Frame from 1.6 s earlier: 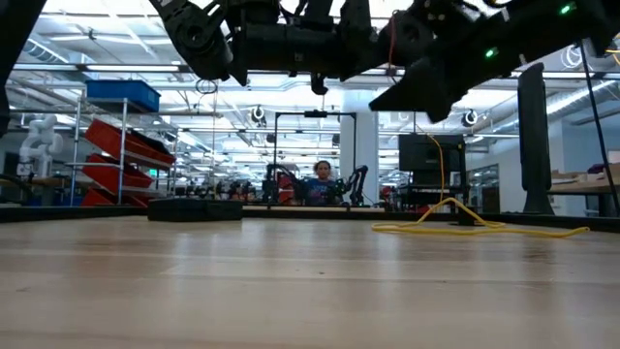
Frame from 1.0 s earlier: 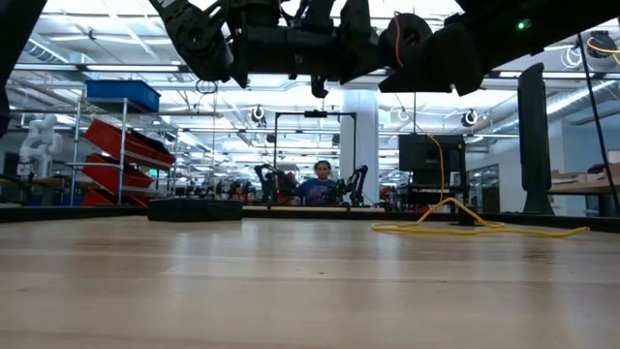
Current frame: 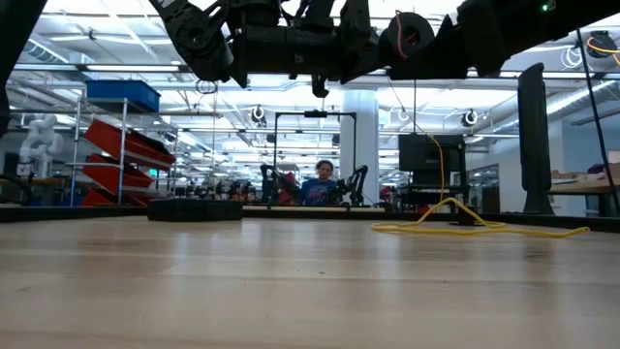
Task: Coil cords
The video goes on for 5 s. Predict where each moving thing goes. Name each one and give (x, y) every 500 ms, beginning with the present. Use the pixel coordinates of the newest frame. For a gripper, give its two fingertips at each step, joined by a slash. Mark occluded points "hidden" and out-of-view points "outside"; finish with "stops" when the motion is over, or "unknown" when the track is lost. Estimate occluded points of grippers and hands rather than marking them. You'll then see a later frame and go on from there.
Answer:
black spool with red cord: (407, 39) (407, 39) (408, 40) (406, 43) (402, 51) (399, 60) (397, 66) (396, 69) stops
robot's left gripper: (395, 55)/(395, 55) (395, 56)/(395, 55) (395, 55)/(395, 55) (395, 56)/(395, 56) (392, 57)/(392, 57) (386, 63)/(387, 62) (383, 74)/(384, 74) stops
robot's right gripper: (395, 74)/(397, 72) (400, 61)/(402, 61) (395, 72)/(396, 72) (365, 96)/(365, 96) (353, 101)/(353, 101) (350, 102)/(350, 102) (350, 114)/(350, 114) (356, 103)/(358, 103) (379, 72)/(383, 76) (389, 56)/(392, 60) (384, 75)/(384, 75)

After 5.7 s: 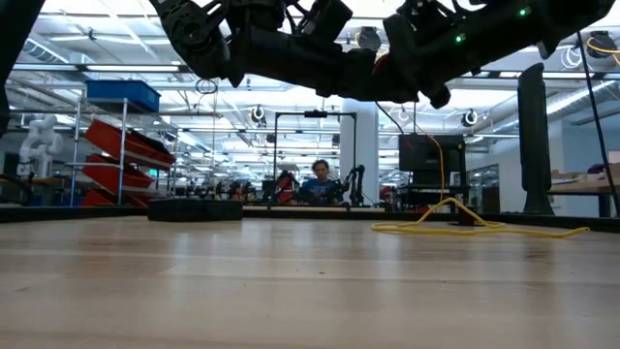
black spool with red cord: (394, 77) (396, 79) (397, 80) (396, 95) (399, 104) (398, 129) (389, 147) (390, 144) (391, 143) (391, 143) (395, 139)
robot's left gripper: (383, 82)/(383, 82) (383, 79)/(383, 79) (383, 84)/(383, 84) (380, 100)/(380, 100) (382, 104)/(382, 104) (381, 127)/(382, 128) (374, 143)/(374, 143) (375, 140)/(375, 140) (376, 140)/(376, 140) stops
robot's right gripper: (359, 95)/(359, 95) (363, 110)/(363, 110) (363, 112)/(363, 112) (371, 108)/(374, 112) (412, 149)/(415, 152) (432, 138)/(434, 139) (442, 144)/(442, 144) (425, 156)/(428, 159) (381, 198)/(385, 197) (374, 200)/(379, 199) (378, 199)/(378, 199)

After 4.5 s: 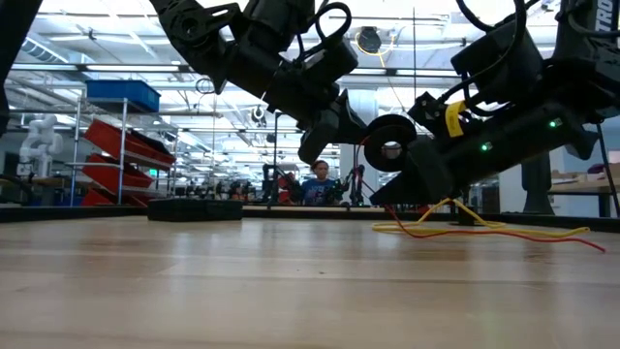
black spool with red cord: (391, 143) (395, 139) (385, 141) (375, 137) (379, 121) (381, 105) (385, 86) (387, 92) (391, 82) (396, 71) (401, 63)
robot's left gripper: (376, 139)/(376, 140) (379, 136)/(379, 136) (375, 127)/(375, 128) (353, 144)/(353, 144) (357, 140)/(357, 140) (365, 106)/(365, 107) (372, 90)/(373, 90) (373, 104)/(373, 104) (379, 106)/(379, 105) (385, 91)/(385, 91) (391, 81)/(391, 80)
robot's right gripper: (374, 200)/(379, 199) (378, 199)/(378, 199) (403, 200)/(403, 200) (406, 156)/(406, 156) (387, 120)/(387, 120) (381, 93)/(381, 93) (373, 84)/(373, 84) (371, 99)/(372, 99) (374, 106)/(376, 106) (374, 91)/(376, 91) (374, 82)/(376, 82)

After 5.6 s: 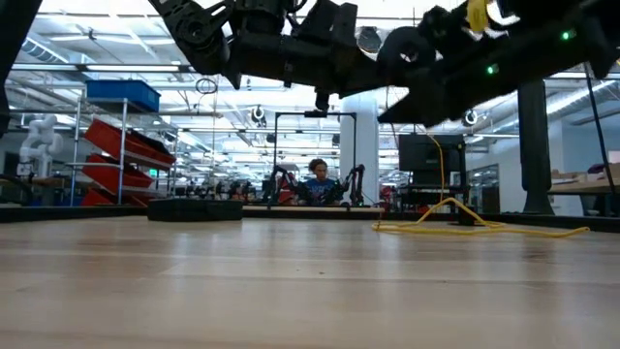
black spool with red cord: (406, 55) (379, 104) (358, 138) (340, 162) (337, 167) (337, 167) (339, 165) (333, 171) (324, 178) (331, 181) (359, 158)
robot's left gripper: (396, 76)/(396, 76) (362, 130)/(362, 130) (343, 152)/(343, 152) (326, 171)/(326, 172) (323, 174)/(323, 174) (323, 174)/(323, 174) (324, 173)/(324, 173) (319, 177)/(319, 178) (311, 184)/(311, 184) (314, 182)/(314, 182) (345, 160)/(345, 161)
robot's right gripper: (383, 119)/(383, 119) (396, 143)/(396, 143) (395, 150)/(395, 150) (402, 163)/(402, 162) (418, 185)/(418, 184) (411, 197)/(416, 194) (397, 200)/(402, 199) (396, 221)/(397, 220) (395, 219)/(395, 219) (382, 169)/(382, 169) (355, 135)/(355, 135)

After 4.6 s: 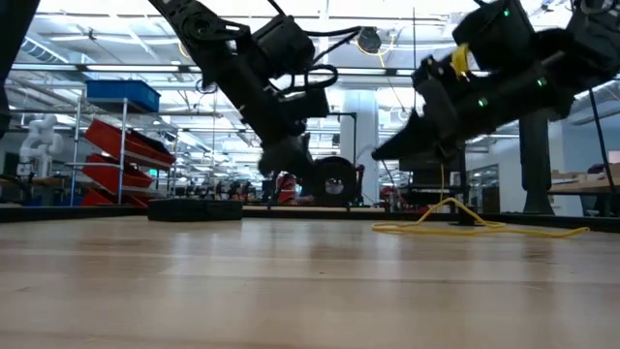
black spool with red cord: (332, 181) (363, 150) (383, 111) (377, 121) (360, 145) (347, 169) (338, 190) (325, 203) (316, 205) (315, 213) (330, 216)
robot's left gripper: (318, 182)/(318, 182) (350, 151)/(351, 151) (370, 122)/(370, 121) (368, 139)/(368, 139) (347, 160)/(347, 160) (335, 181)/(335, 181) (323, 196)/(323, 196) (309, 217)/(309, 217) (304, 206)/(304, 207) (296, 223)/(289, 232) (288, 204)/(281, 217)
robot's right gripper: (376, 157)/(376, 157) (356, 134)/(356, 134) (363, 138)/(363, 138) (377, 149)/(377, 149) (385, 161)/(386, 160) (383, 168)/(384, 167) (377, 170)/(378, 168) (376, 168)/(377, 167) (376, 171)/(377, 170) (379, 175)/(381, 174) (423, 190)/(424, 188)

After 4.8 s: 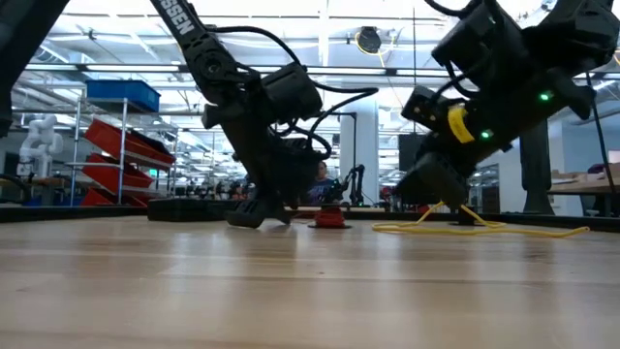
robot's left gripper: (296, 208)/(288, 221) (297, 188)/(295, 201) (353, 132)/(356, 134) (379, 53)/(384, 44) (370, 30)/(377, 21) (366, 32)/(374, 23) (369, 34)/(376, 23) (374, 93)/(382, 85) (379, 116)/(385, 111) (381, 122)/(386, 118) (378, 131)/(382, 128)
robot's right gripper: (396, 191)/(397, 190) (458, 174)/(459, 172) (470, 169)/(473, 166) (457, 179)/(460, 178) (381, 86)/(384, 93) (379, 82)/(383, 89) (379, 82)/(383, 89) (380, 83)/(383, 90) (380, 83)/(383, 90) (391, 114)/(395, 118) (391, 116)/(395, 118)

